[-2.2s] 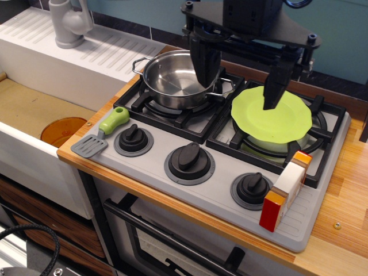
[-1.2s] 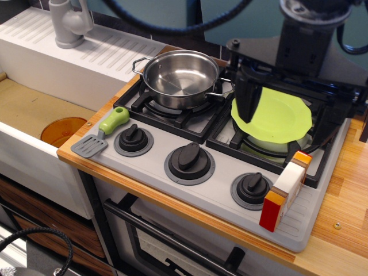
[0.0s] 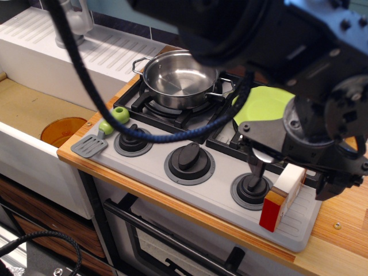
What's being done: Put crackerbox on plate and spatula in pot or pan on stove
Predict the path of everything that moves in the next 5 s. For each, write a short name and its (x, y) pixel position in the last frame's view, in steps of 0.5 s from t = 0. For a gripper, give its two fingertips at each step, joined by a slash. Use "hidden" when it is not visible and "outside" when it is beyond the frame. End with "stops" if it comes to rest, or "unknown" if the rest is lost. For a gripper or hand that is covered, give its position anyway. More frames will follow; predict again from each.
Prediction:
red and white cracker box: (286, 191) (286, 191) (286, 191) (287, 192) (291, 190) (296, 176) (287, 127) (272, 95) (268, 95) (272, 102) (274, 103)
black robot gripper: (255, 182)/(320, 199) (252, 186)/(315, 206) (250, 192)/(311, 213) (255, 199)/(307, 218) (269, 202)/(300, 213) (272, 186)/(305, 197) (264, 137)/(297, 148) (253, 104)/(282, 114) (251, 104)/(277, 113) (250, 111)/(285, 122) (244, 113)/(293, 130)

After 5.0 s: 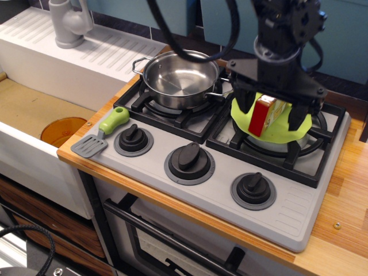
black robot gripper: (244, 113)/(293, 130) (236, 91)/(289, 110) (230, 79)/(283, 100) (206, 72)/(256, 93) (161, 71)/(207, 92) (121, 81)/(163, 103) (99, 87)/(140, 109) (93, 87)/(133, 110) (92, 90)/(131, 112) (91, 98)/(126, 117) (89, 106)/(120, 122)

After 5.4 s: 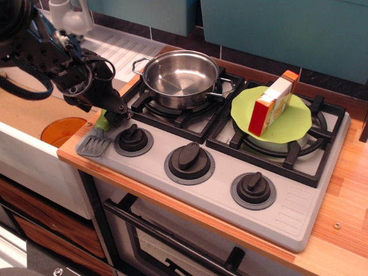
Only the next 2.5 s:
grey spatula with green handle: (101, 131) (101, 126) (101, 121) (123, 91) (164, 57) (186, 57)
black robot gripper: (88, 112)/(116, 125) (93, 111)/(117, 122) (98, 110)/(118, 119) (118, 82)/(139, 91) (156, 49)/(178, 57) (179, 49)/(199, 57)

